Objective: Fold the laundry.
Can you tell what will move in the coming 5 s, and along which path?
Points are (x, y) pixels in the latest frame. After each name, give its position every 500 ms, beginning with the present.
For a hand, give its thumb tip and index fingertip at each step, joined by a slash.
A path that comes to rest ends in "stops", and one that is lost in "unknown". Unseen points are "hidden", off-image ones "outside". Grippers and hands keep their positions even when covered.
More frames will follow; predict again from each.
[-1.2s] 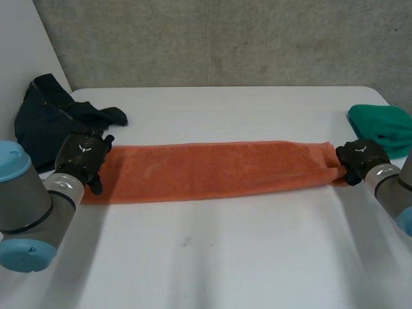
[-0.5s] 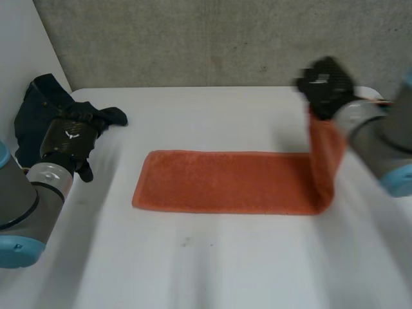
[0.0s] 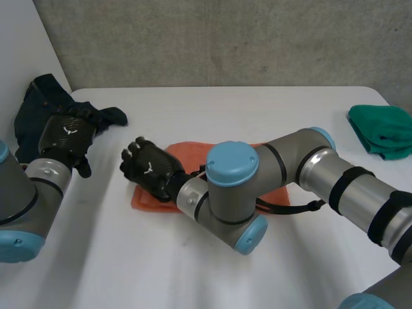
orange towel: (211, 178) (212, 179) (215, 179) (224, 182) (219, 185) (214, 188) (214, 189) (213, 189) (211, 186) (208, 180) (205, 176)
left robot hand: (86, 175)/(99, 118) (169, 180)/(184, 126) (145, 185)/(156, 132) (135, 174)/(149, 113) (162, 194)/(173, 136) (189, 214)/(197, 158) (186, 194)/(212, 134) (194, 176)/(235, 105) (196, 177)/(239, 103) (197, 176)/(239, 100) (198, 175)/(239, 99)
right robot hand: (154, 197)/(122, 167) (262, 205)/(248, 153) (259, 196)/(247, 165) (225, 174)/(210, 152) (235, 188)/(222, 154) (244, 203)/(234, 155) (255, 197)/(237, 142) (238, 216)/(219, 157) (230, 221)/(210, 166) (227, 211)/(208, 161) (225, 211)/(206, 162)

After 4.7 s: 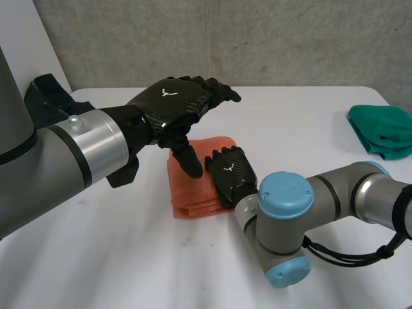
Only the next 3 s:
orange towel: (206, 178) (205, 175) (204, 174) (199, 158) (276, 123) (354, 88) (400, 67)
right robot hand: (225, 206)/(207, 160) (224, 214)/(205, 164) (221, 209)/(202, 158) (212, 180)/(198, 147) outside outside outside

